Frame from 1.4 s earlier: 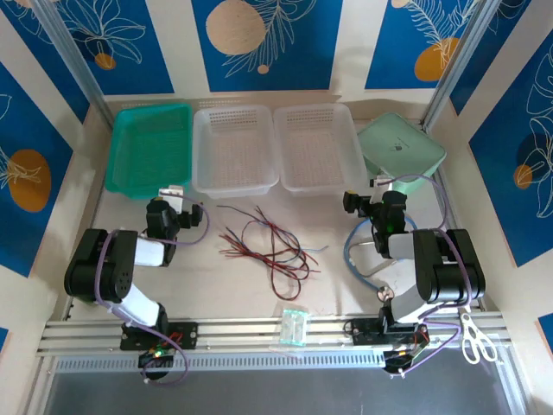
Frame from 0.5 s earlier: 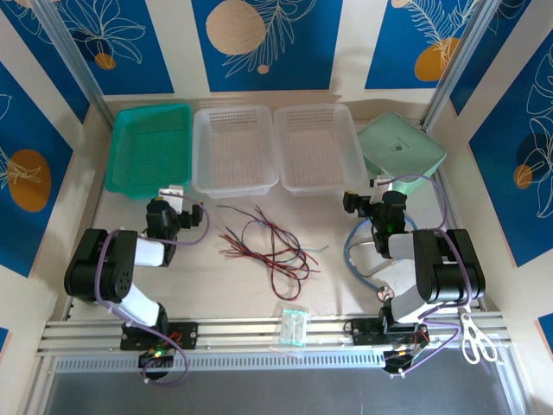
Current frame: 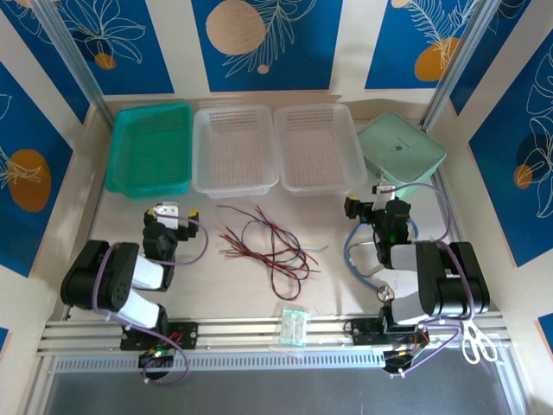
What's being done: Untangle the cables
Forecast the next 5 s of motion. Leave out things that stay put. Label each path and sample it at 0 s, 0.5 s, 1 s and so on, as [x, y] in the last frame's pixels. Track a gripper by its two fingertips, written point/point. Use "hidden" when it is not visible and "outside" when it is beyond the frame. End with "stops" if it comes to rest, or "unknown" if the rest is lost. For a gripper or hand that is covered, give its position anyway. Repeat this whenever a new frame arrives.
red wire: [273, 243] [273, 243] [273, 243] [273, 243] [273, 243] [274, 234] [275, 212] [276, 190] [276, 177] [276, 181] [276, 187]
thin light blue wire: [276, 242] [276, 242] [276, 242] [276, 242] [276, 242] [276, 233] [276, 211] [275, 189] [275, 176] [275, 179] [275, 185]
robot's left gripper: [160, 209]/[191, 210] [149, 201]/[182, 199] [192, 208]/[223, 211] [230, 232]/[247, 234] [243, 232]/[247, 232] [251, 221]/[251, 221] [258, 188]/[259, 188] [258, 162]/[258, 162] [257, 157]/[257, 157] [255, 160]/[255, 160] [258, 168]/[258, 168]
robot's right gripper: [352, 196]/[380, 195] [355, 194]/[386, 196] [324, 242]/[348, 250] [310, 246]/[334, 254] [315, 242]/[339, 250] [317, 242]/[342, 251] [319, 240]/[343, 249] [319, 220]/[341, 231] [331, 184]/[347, 195] [315, 188]/[321, 212] [309, 177]/[304, 204]

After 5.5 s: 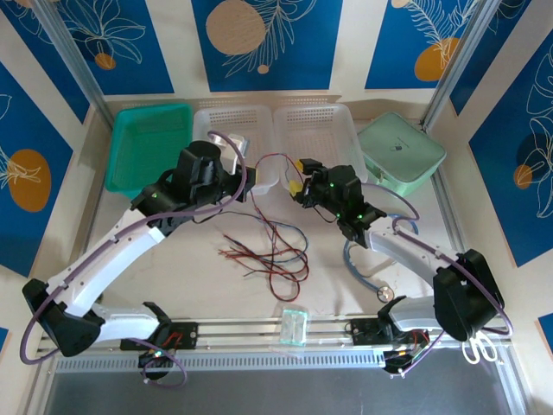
red wire: [276, 188] [289, 184] [314, 164] [303, 149] [295, 144] [288, 144] [282, 145] [283, 145] [289, 144] [295, 144] [307, 139]
thin light blue wire: [274, 187] [286, 185] [311, 176] [299, 167] [290, 164] [283, 164] [275, 164] [272, 164] [272, 164] [272, 164] [206, 157]
robot's left gripper: [255, 171]/[255, 172] [244, 173]/[266, 180] [271, 169]/[288, 170] [269, 143]/[279, 136] [271, 146]/[277, 139] [273, 155]/[280, 149] [277, 158]/[281, 153] [268, 147]/[275, 141] [275, 142]/[281, 136] [258, 145]/[258, 145] [180, 153]/[180, 153]
robot's right gripper: [298, 164]/[294, 180] [316, 158]/[316, 158] [328, 134]/[328, 134] [304, 123]/[304, 123] [278, 126]/[278, 126] [265, 128]/[265, 128] [264, 126]/[264, 126] [277, 124]/[277, 124] [273, 128]/[273, 128] [288, 120]/[288, 120] [356, 114]/[356, 114]

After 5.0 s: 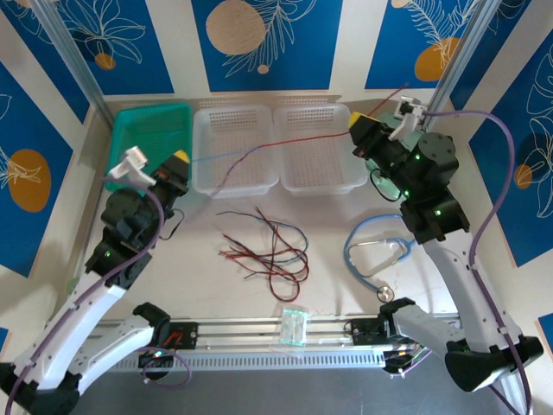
red wire: [307, 139] [332, 151] [436, 201] [418, 141] [399, 81] [366, 59] [321, 138] [313, 153] [315, 157] [318, 161] [318, 161]
thin light blue wire: [206, 157] [156, 173] [105, 195] [139, 187] [172, 178] [183, 178] [185, 183] [186, 181] [195, 159] [211, 117] [226, 91]
robot's left gripper: [181, 152]/[181, 152] [122, 173]/[122, 173] [97, 186]/[97, 186] [113, 177]/[113, 177] [163, 152]/[163, 152] [170, 156]/[170, 156] [173, 165]/[173, 165] [176, 162]/[176, 162] [181, 121]/[182, 121] [189, 47]/[190, 46] [218, 30]/[218, 30]
robot's right gripper: [355, 114]/[355, 114] [415, 128]/[415, 128] [473, 170]/[474, 171] [470, 150]/[470, 150] [439, 43]/[439, 43] [396, 7]/[396, 7] [322, 120]/[322, 120] [313, 145]/[323, 146] [316, 114]/[346, 119] [324, 125]/[355, 129] [332, 140]/[363, 145]

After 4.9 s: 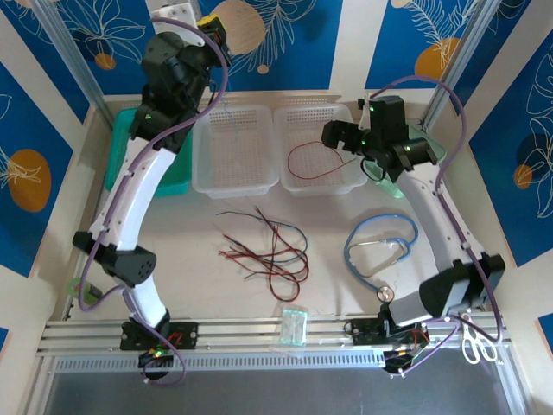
thin light blue wire: [225, 82] [229, 125] [233, 160] stops
red wire: [257, 241] [257, 241] [257, 241] [257, 241] [257, 241] [257, 241] [258, 241] [259, 236] [264, 220] [272, 199] [275, 194]
black wire: [257, 241] [257, 241] [257, 241] [257, 241] [257, 241] [257, 241] [257, 241] [258, 237] [262, 224] [268, 205] [270, 201]
twisted blue and black wires: [275, 239] [275, 239] [275, 239] [275, 239] [275, 239] [275, 239] [275, 239] [271, 234] [269, 227] [275, 230] [276, 230]
robot's left gripper: [214, 18]/[214, 18] [244, 123]/[244, 123] [236, 157]/[249, 154] [224, 112]/[246, 110] [239, 190]/[258, 189] [236, 217]/[253, 214] [236, 218]/[252, 215] [238, 217]/[254, 213] [241, 203]/[258, 199] [242, 198]/[259, 194] [248, 164]/[265, 166]
robot's right gripper: [329, 133]/[361, 139] [341, 157]/[373, 162] [329, 176]/[360, 181] [312, 212]/[338, 217] [291, 230]/[305, 235] [278, 239]/[286, 241] [274, 241]/[279, 242] [275, 235]/[276, 235] [287, 187]/[287, 187] [297, 147]/[297, 147] [300, 136]/[300, 136]

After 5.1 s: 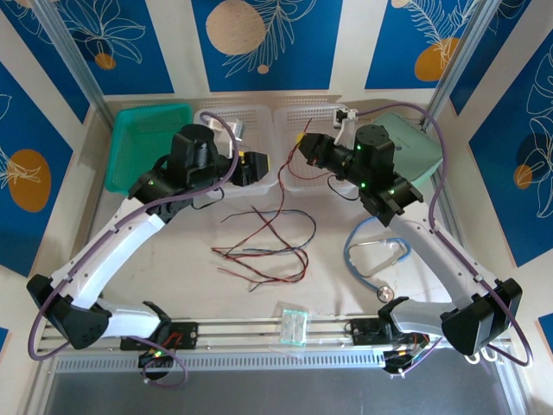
red wire: [275, 195] [276, 196] [278, 195] [281, 194] [294, 183] [318, 157] [351, 144] [395, 152] [440, 160] [455, 159] [425, 144]
black wire: [270, 201] [271, 202] [271, 201] [271, 200] [270, 185] [266, 160] [249, 153] [212, 172] [176, 192] [152, 197] [147, 181]
robot's left gripper: [251, 158]/[268, 161] [281, 157]/[295, 163] [292, 138]/[303, 144] [285, 139]/[285, 139] [239, 123]/[240, 123] [203, 108]/[203, 108] [177, 105]/[177, 105] [133, 121]/[133, 121] [112, 146]/[112, 145] [94, 150]/[94, 150] [98, 146]/[98, 146]
robot's right gripper: [300, 137]/[300, 137] [296, 143]/[296, 143] [292, 148]/[292, 148] [291, 151]/[291, 151] [342, 139]/[342, 139] [383, 129]/[383, 129] [426, 114]/[427, 114] [461, 110]/[461, 110] [516, 119]/[516, 119] [532, 132]/[532, 133] [504, 76]/[505, 77]

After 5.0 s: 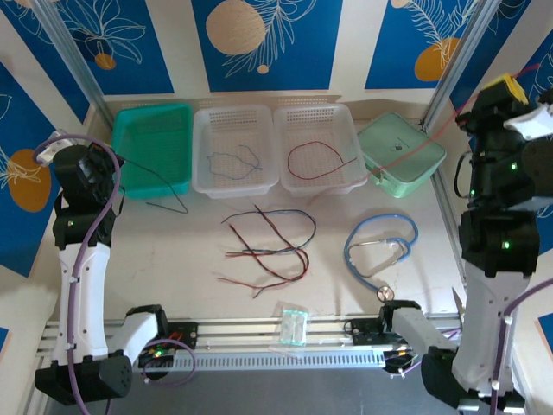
red wire: [425, 144] [389, 76] [367, 61] [330, 125] [315, 162] stops
black wire: [147, 181] [146, 186] [148, 188] [148, 189] [149, 189] [146, 184] [151, 176] [143, 130] [141, 90] [147, 92] [154, 114]
robot's left gripper: [98, 146]/[98, 146] [105, 151]/[105, 151] [108, 153]/[108, 153] [109, 155]/[109, 155] [112, 157]/[112, 157] [112, 156]/[112, 156] [90, 126]/[90, 126] [75, 72]/[75, 72] outside outside [87, 29]/[87, 29]
robot's right gripper: [505, 78]/[506, 78] [418, 16]/[418, 16] outside [342, 94]/[342, 94] [319, 164]/[319, 164] [312, 162]/[327, 164] [310, 130]/[339, 135] [312, 121]/[342, 127] [312, 129]/[342, 135] [314, 126]/[344, 133] [304, 127]/[335, 134]

